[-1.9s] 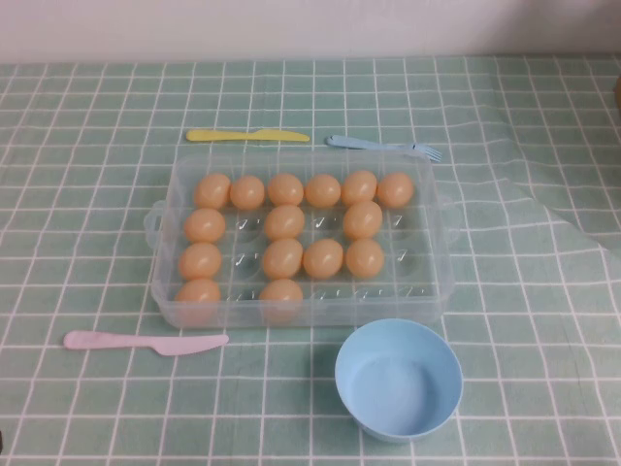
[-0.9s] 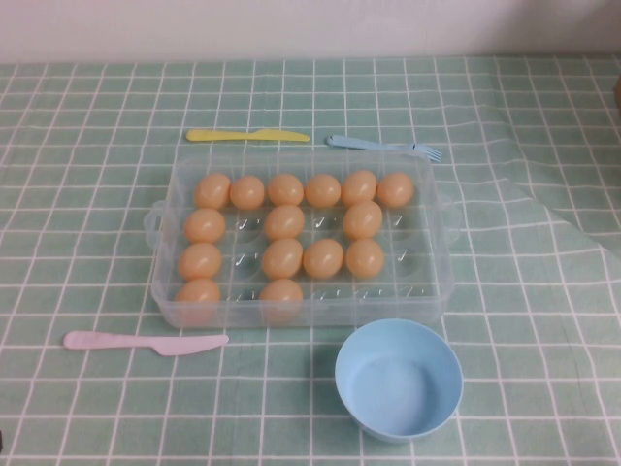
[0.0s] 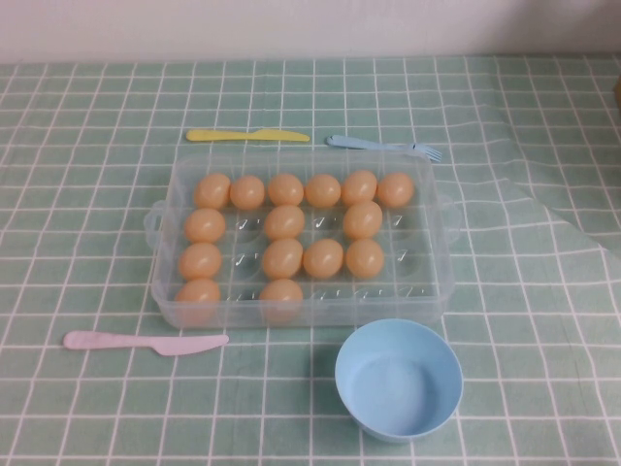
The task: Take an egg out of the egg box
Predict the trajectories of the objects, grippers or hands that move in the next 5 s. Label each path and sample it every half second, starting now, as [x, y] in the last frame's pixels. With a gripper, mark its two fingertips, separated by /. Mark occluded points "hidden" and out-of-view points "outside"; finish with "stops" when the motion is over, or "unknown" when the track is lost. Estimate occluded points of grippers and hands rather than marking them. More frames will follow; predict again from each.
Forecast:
robot's left gripper: outside outside [101, 278]/[101, 278] [214, 276]/[214, 276] [204, 258]/[236, 276] [191, 266]/[225, 283] [184, 270]/[218, 287] [184, 286]/[218, 302] [183, 286]/[215, 301] [184, 289]/[215, 304] [188, 285]/[215, 298]

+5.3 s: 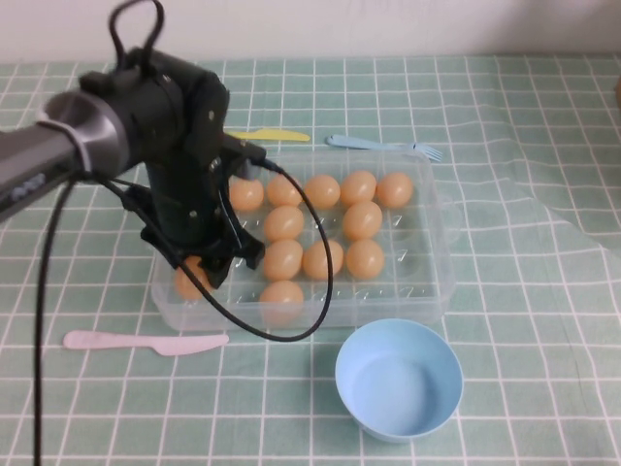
brown egg: [194, 278] [251, 311] [307, 344] [364, 378] [357, 370] [361, 359] [365, 356] stops
light blue bowl: [399, 380] [399, 380] [399, 380] [399, 380] [389, 377] [385, 374] stops
robot's left gripper: [185, 265]/[214, 278] [309, 264]/[331, 290] [391, 350]/[411, 385] [366, 361]/[389, 389] [353, 351]/[378, 376] [354, 331]/[392, 367] [348, 227]/[350, 229] [235, 311]/[235, 312] [231, 320]/[231, 320] [71, 304]/[71, 304] outside

